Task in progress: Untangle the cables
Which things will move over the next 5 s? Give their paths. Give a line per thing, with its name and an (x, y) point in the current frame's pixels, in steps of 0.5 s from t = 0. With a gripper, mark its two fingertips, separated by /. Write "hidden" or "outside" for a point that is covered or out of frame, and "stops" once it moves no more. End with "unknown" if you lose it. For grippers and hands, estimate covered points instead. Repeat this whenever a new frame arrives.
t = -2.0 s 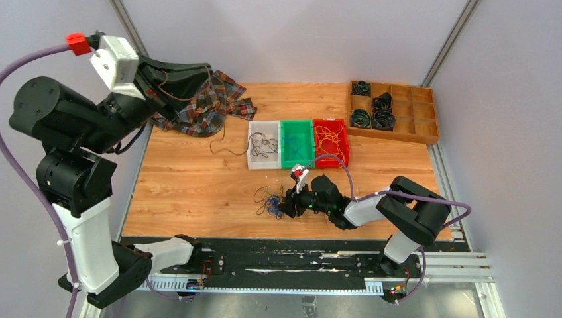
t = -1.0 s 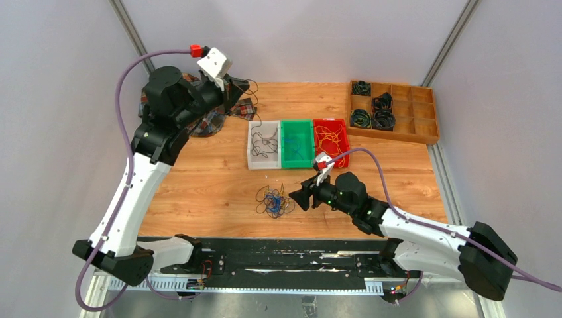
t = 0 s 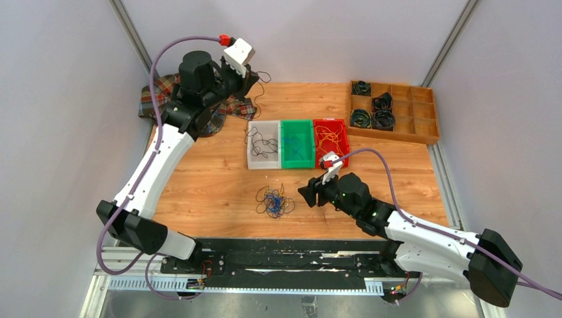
brown cable: (256, 110) (258, 102) (252, 69) (255, 71) (266, 98) (269, 125) (267, 136) (265, 141) stops
robot's left gripper: (259, 76)/(259, 76) (258, 66)/(258, 66) (244, 36)/(244, 36) (245, 36)/(245, 36) (265, 70)/(265, 70) (275, 95)/(275, 95) (270, 116)/(270, 116) (270, 128)/(270, 128) (262, 135)/(270, 139) (260, 127)/(272, 134) (269, 103)/(278, 108)
robot's right gripper: (299, 189)/(310, 181) (308, 197)/(318, 190) (312, 207)/(323, 201) (313, 205)/(324, 198) (315, 203)/(326, 197) (317, 201)/(329, 195) (315, 196)/(329, 191) (316, 191)/(329, 187) (317, 189)/(331, 184) stops

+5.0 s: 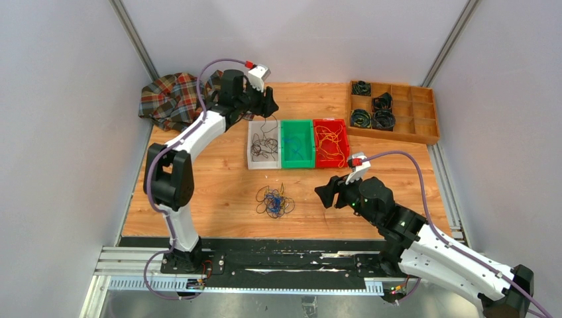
robot's left gripper: (269, 102)/(278, 108) (270, 117)/(275, 121) (266, 120)/(272, 125) (264, 114)/(269, 117) (265, 109)/(271, 112) (268, 116)/(272, 118) (269, 122)/(270, 122) (266, 130)/(266, 130) (262, 130)/(270, 137) (249, 124)/(263, 141) (245, 142)/(258, 162)
robot's right gripper: (316, 187)/(331, 182) (316, 187)/(331, 182) (317, 187)/(329, 182) (317, 187)/(329, 182) (317, 187)/(329, 182) (318, 186)/(330, 182) (318, 186)/(330, 181) (318, 187)/(329, 182) (312, 191)/(326, 185) (287, 193)/(299, 185) (286, 201)/(290, 197)

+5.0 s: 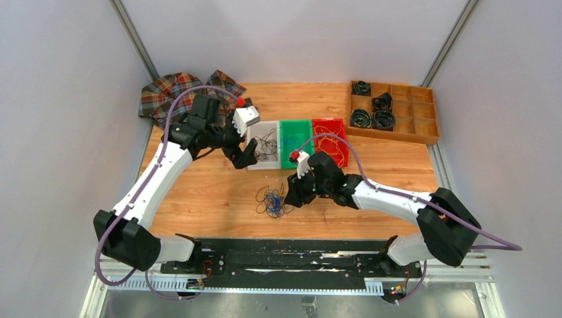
blue cable: (275, 203) (275, 201) (281, 187) (277, 186) (274, 184) (273, 183) (273, 185) (275, 185) (273, 184) (277, 177) (271, 149)
tangled bundle of cables: (275, 201) (275, 200) (286, 191) (279, 192) (276, 192) (275, 192) (275, 194) (276, 193) (275, 194) (281, 202) (283, 203)
robot's left gripper: (245, 141)/(258, 161) (248, 151)/(258, 171) (266, 159)/(271, 181) (268, 170)/(270, 189) (265, 166)/(261, 193) (261, 180)/(256, 194) (267, 169)/(264, 178) (267, 173)/(264, 179) (264, 173)/(264, 173) (250, 167)/(250, 167) (242, 116)/(242, 116)
robot's right gripper: (285, 201)/(291, 196) (288, 195)/(288, 194) (283, 172)/(283, 171) (280, 169)/(280, 169) (279, 169)/(279, 168) (276, 167)/(276, 167) (276, 168)/(276, 168) (275, 169)/(276, 168) (276, 169)/(277, 168) (311, 180)/(311, 179) (322, 181)/(323, 181)

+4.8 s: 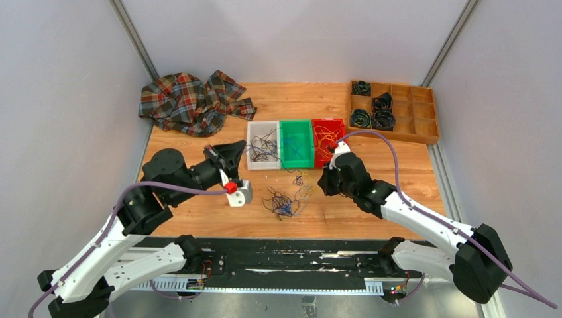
blue cable: (278, 162) (258, 126) (247, 115) (254, 116) (263, 120) (254, 114) (243, 104) (222, 91) (207, 72) (248, 91) (262, 105)
robot's left gripper: (247, 142)/(247, 142) (216, 79)/(216, 79) (187, 44)/(187, 44) (238, 78)/(238, 78) (249, 85)/(249, 85) (242, 76)/(242, 76) (229, 59)/(229, 59) (192, 20)/(192, 20) outside (231, 44)/(231, 44) (241, 67)/(241, 67)
robot's right gripper: (319, 182)/(320, 182) (324, 187)/(325, 187) (323, 190)/(325, 190) (306, 179)/(319, 171) (271, 171)/(280, 150) (252, 167)/(259, 153) (261, 183)/(265, 178) (277, 195)/(278, 194) (282, 201)/(287, 196) (274, 169)/(288, 155) (265, 172)/(275, 151)

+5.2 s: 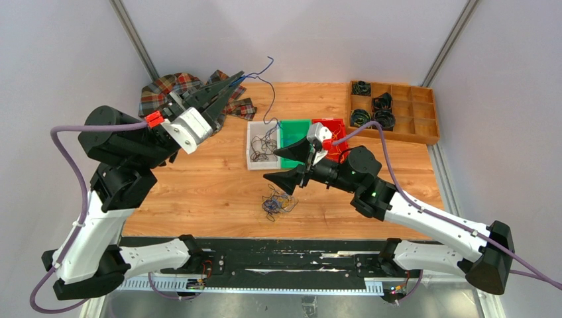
blue cable: (266, 97) (270, 112) (272, 122) (287, 121) (308, 133) (296, 135) (293, 132) (301, 132) (306, 130) (300, 136) (297, 141)
robot's left gripper: (246, 73)/(246, 73) (255, 88)/(255, 88) (257, 94)/(257, 94) (271, 127)/(272, 128) (277, 135)/(281, 166) (242, 122)/(254, 152) (228, 124)/(243, 154) stops
robot's right gripper: (264, 174)/(273, 152) (263, 151)/(272, 134) (265, 145)/(269, 138) (291, 131)/(292, 130) (315, 123)/(315, 122) (305, 125)/(306, 125) (302, 129)/(303, 129) (313, 134)/(313, 134) (311, 135)/(311, 135) (303, 139)/(303, 139) (294, 146)/(299, 145)

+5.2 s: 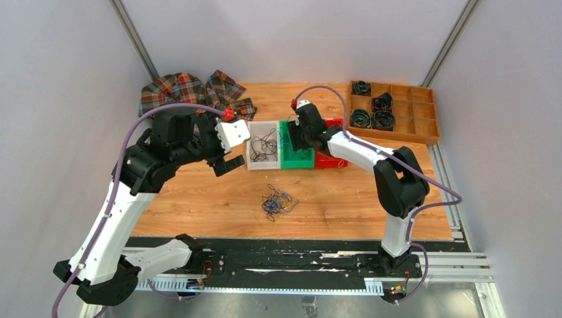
robot's left gripper: (230, 126)/(243, 157) (231, 127)/(244, 157) (231, 127)/(243, 158) (231, 128)/(243, 159) (231, 128)/(243, 160) (231, 130)/(243, 161) (231, 131)/(243, 162) (231, 131)/(242, 162) (230, 133)/(241, 164) (227, 137)/(238, 167) (239, 159)/(248, 185)
robot's right gripper: (293, 143)/(305, 140) (288, 121)/(301, 117) (291, 120)/(296, 118) (292, 126)/(297, 123) (289, 112)/(302, 102) (290, 122)/(296, 117) (295, 126)/(295, 125) (293, 133)/(293, 133) (296, 129)/(303, 124) (299, 120)/(313, 110) (310, 153)/(327, 148)

